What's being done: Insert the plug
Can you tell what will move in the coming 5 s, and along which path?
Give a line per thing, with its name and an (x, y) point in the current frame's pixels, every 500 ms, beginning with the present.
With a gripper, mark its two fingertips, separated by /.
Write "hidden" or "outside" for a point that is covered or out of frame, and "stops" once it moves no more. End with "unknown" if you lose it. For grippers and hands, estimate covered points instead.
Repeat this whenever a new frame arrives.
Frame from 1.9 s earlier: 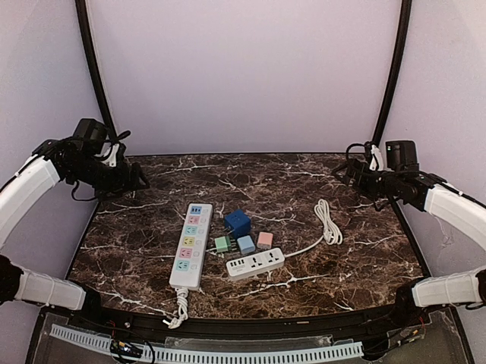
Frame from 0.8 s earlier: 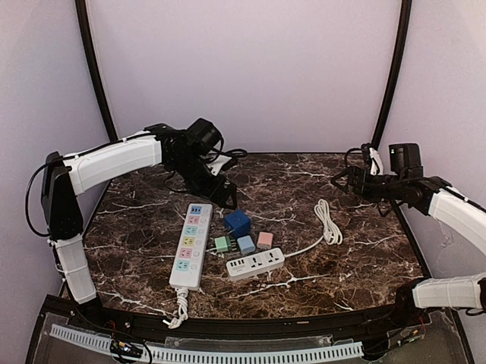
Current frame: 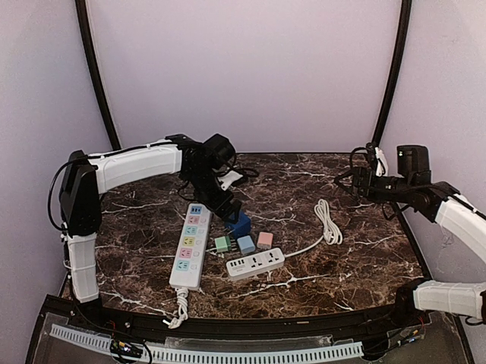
dark blue cube adapter: (238, 223) (238, 223) (238, 223) (238, 222) (239, 220) (246, 203) (260, 200) (266, 206) (272, 210) (272, 210) (268, 212)
robot's left gripper: (217, 208)/(236, 223) (222, 215)/(238, 229) (224, 218)/(239, 233) (229, 219)/(237, 227) (229, 216)/(239, 226) (233, 194)/(246, 203) (246, 193)/(256, 198) (251, 209)/(260, 210) (257, 216)/(263, 213) (258, 212)/(262, 211) (254, 212)/(256, 216)
robot's right gripper: (335, 180)/(353, 187) (337, 182)/(355, 189) (335, 184)/(352, 192) (333, 185)/(351, 192) (332, 179)/(350, 184) (328, 177)/(345, 176) (326, 183)/(335, 177) (318, 196)/(322, 190) (311, 211)/(308, 197) (300, 214)/(295, 205) (288, 208)/(281, 198)

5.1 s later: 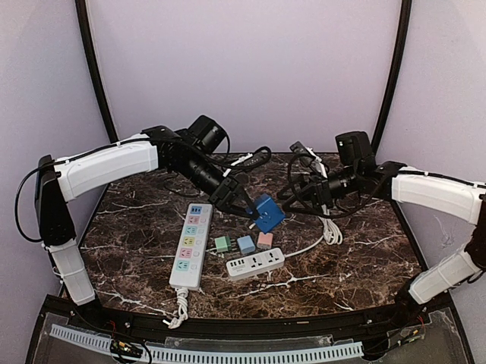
dark blue cube adapter: (267, 213) (266, 213) (267, 214) (268, 215) (269, 217) (273, 214) (282, 206) (292, 200) (275, 217) (274, 236) (277, 246)
robot's left gripper: (254, 212)/(256, 217) (255, 212)/(257, 217) (255, 212)/(257, 217) (256, 212)/(257, 217) (255, 212)/(257, 218) (247, 203)/(253, 218) (223, 191)/(241, 204) (169, 176)/(198, 184) (145, 187)/(174, 197) (134, 203)/(162, 215) (130, 210)/(157, 223)
robot's right gripper: (284, 209)/(278, 198) (277, 219)/(270, 206) (272, 215)/(267, 205) (269, 215)/(265, 208) (269, 216)/(265, 209) (272, 214)/(272, 205) (281, 201)/(290, 196) (288, 195)/(303, 196) (264, 207)/(284, 209) (264, 229)/(285, 232) (268, 241)/(289, 242)

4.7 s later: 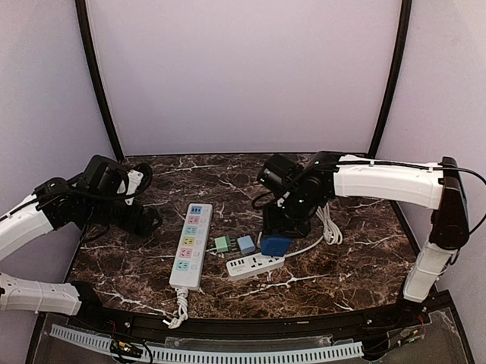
dark blue cube adapter: (276, 243) (278, 248) (279, 249) (276, 247) (276, 247) (277, 248) (276, 249) (276, 249) (277, 251) stops
robot's right gripper: (265, 235)/(286, 237) (267, 242)/(288, 243) (268, 243)/(289, 242) (265, 241)/(285, 240) (267, 242)/(287, 240) (266, 242)/(287, 241) (265, 244)/(286, 243) (265, 245)/(285, 243) (265, 247)/(285, 244) (266, 250)/(286, 246) (266, 250)/(286, 248)

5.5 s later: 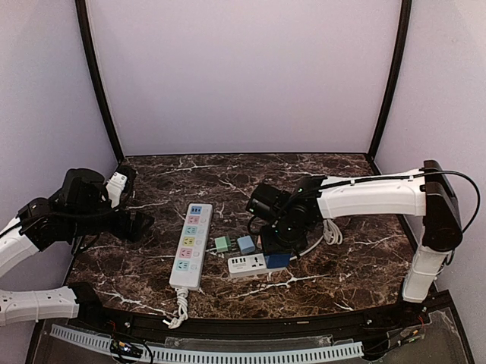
robot's left gripper: (126, 206)/(153, 220) (127, 207)/(154, 221) (128, 208)/(155, 222) (131, 209)/(158, 222) (140, 205)/(167, 218) (142, 205)/(169, 218) (143, 202)/(169, 216) (146, 203)/(172, 218) (156, 209)/(180, 226) stops
robot's right gripper: (266, 252)/(286, 249) (266, 253)/(286, 250) (265, 256)/(286, 253) (266, 256)/(286, 252) (269, 253)/(289, 250) (270, 248)/(290, 244) (269, 247)/(290, 243) (269, 254)/(301, 248) (265, 239)/(299, 236) (253, 213)/(284, 215) (253, 228)/(281, 229)

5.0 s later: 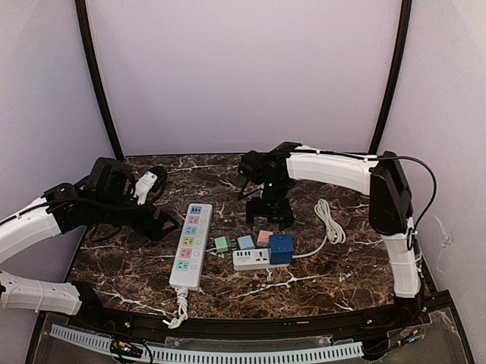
pink plug: (264, 239) (264, 239) (264, 239) (264, 239) hidden hidden (258, 163) (257, 170) (252, 189) (249, 202) (248, 202)
robot's left gripper: (157, 210)/(178, 225) (155, 211)/(177, 226) (155, 211)/(176, 226) (155, 213)/(176, 228) (154, 213)/(176, 228) (144, 188)/(168, 200) (146, 164)/(172, 163) (184, 182)/(207, 176) (215, 185)/(237, 179) (232, 193)/(252, 187) (241, 200)/(257, 196)
robot's right gripper: (253, 228)/(280, 229) (255, 237)/(280, 238) (256, 238)/(276, 240) (258, 242)/(271, 244) (257, 237)/(270, 237) (246, 200)/(258, 199) (248, 169)/(259, 165) (253, 177)/(260, 166) (247, 206)/(252, 193) (245, 215)/(250, 202) (244, 217)/(249, 204)

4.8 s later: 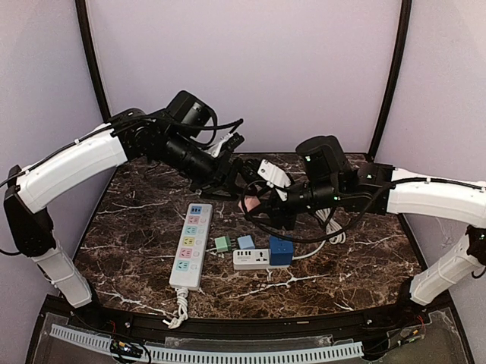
pink plug: (249, 202) (247, 201) (243, 209) (242, 212) (236, 202) (235, 193) (246, 205) (259, 234) (259, 243) hidden hidden
robot's left gripper: (238, 198)/(256, 193) (244, 208)/(257, 205) (245, 214)/(253, 212) (240, 213)/(247, 211) (235, 199)/(241, 200) (234, 189)/(240, 194) (249, 201)/(252, 208) (261, 234)/(262, 242) (262, 243)/(262, 251) (262, 245)/(262, 253) (261, 248)/(261, 256)
robot's right gripper: (246, 217)/(251, 204) (242, 217)/(247, 203) (242, 223)/(248, 209) (249, 226)/(263, 200) (280, 220)/(303, 192) (291, 220)/(320, 201) (304, 220)/(335, 208) (313, 222)/(345, 209) (310, 226)/(342, 212) (309, 227)/(341, 212) (304, 230)/(336, 213)

